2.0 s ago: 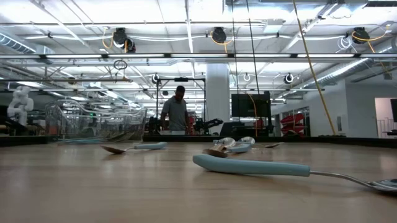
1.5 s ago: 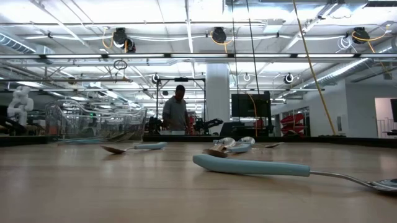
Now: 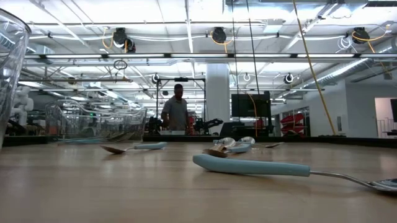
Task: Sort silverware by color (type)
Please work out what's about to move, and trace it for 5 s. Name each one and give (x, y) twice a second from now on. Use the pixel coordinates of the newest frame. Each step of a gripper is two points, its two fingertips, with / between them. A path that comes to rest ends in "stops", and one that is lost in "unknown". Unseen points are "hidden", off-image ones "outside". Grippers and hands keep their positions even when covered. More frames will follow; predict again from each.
robot's left gripper: outside outside (220, 14)/(225, 9) (226, 56)/(232, 53) (227, 89)/(234, 87) (212, 105)/(234, 100) (211, 124)/(234, 122) (205, 146)/(230, 147) (205, 155)/(230, 155) (212, 155)/(223, 156) (212, 154)/(223, 155)
robot's right gripper: outside outside outside outside outside outside outside/(336, 3) outside/(335, 4) (336, 0)/(335, 4) (337, 0)/(335, 4) outside/(343, 2)

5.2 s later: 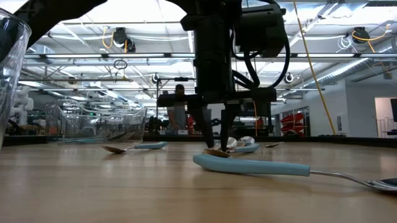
yellow-handled spoon: (223, 145) (225, 145) (225, 126) (220, 133) (216, 140) (212, 147) (212, 147) (213, 140) (210, 122) (208, 97) (209, 66)
blue-handled spoon: (233, 151) (233, 151) (241, 151) (241, 151) (241, 151) (241, 151) (241, 151) (242, 151) (245, 151) stops
robot's left gripper: (213, 154)/(222, 155) (215, 153)/(220, 153) (220, 121)/(222, 121) (223, 114)/(223, 114) (210, 125)/(218, 126) (208, 149)/(217, 152) (216, 151)/(225, 153) (224, 150)/(227, 151) (217, 129)/(219, 129) (220, 99)/(222, 98) (223, 72)/(225, 71)
robot's right gripper: outside outside outside outside outside/(326, 2) outside outside outside outside outside outside

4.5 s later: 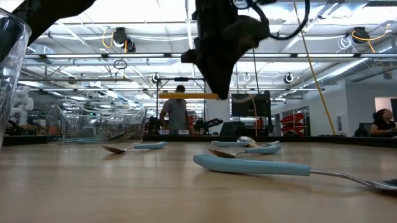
yellow-handled spoon: (208, 97) (209, 66) (207, 40) (203, 17) (192, 1) hidden hidden hidden hidden hidden hidden
robot's left gripper: (220, 99)/(222, 98) (223, 72)/(225, 71) (216, 39)/(218, 38) (217, 20)/(219, 18) outside outside outside outside outside outside outside

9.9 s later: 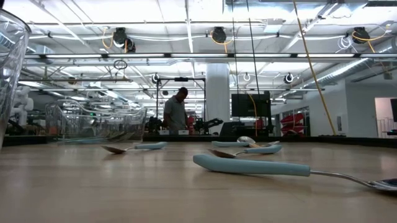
blue-handled spoon: (135, 147) (135, 147) (135, 147) (135, 147) (135, 147) (135, 147) (135, 147) (135, 147) (136, 147) (140, 148) (144, 148)
robot's left gripper: outside outside (207, 8)/outside (178, 73)/(196, 72) (163, 90)/(179, 92) (145, 104)/(158, 110) (141, 113)/(156, 114) (132, 135)/(148, 136) (133, 149)/(149, 151) (140, 153)/(150, 154) (146, 153)/(147, 153)

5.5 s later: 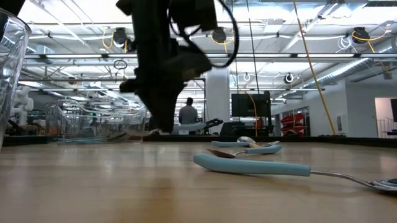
blue-handled spoon: (165, 129) (197, 71) (216, 32) (224, 16) hidden (226, 1) (236, 5) (236, 4) (234, 5) (271, 10) (298, 4)
robot's left gripper: (166, 132)/(167, 132) (201, 75)/(201, 75) (220, 36)/(221, 35) (231, 15)/(231, 14) outside outside (248, 4)/(249, 3) (248, 4)/(248, 3) (248, 4)/(249, 3) outside outside
robot's right gripper: outside outside outside outside outside outside outside outside/(266, 5) outside/(269, 3) (302, 2)/(295, 6) outside

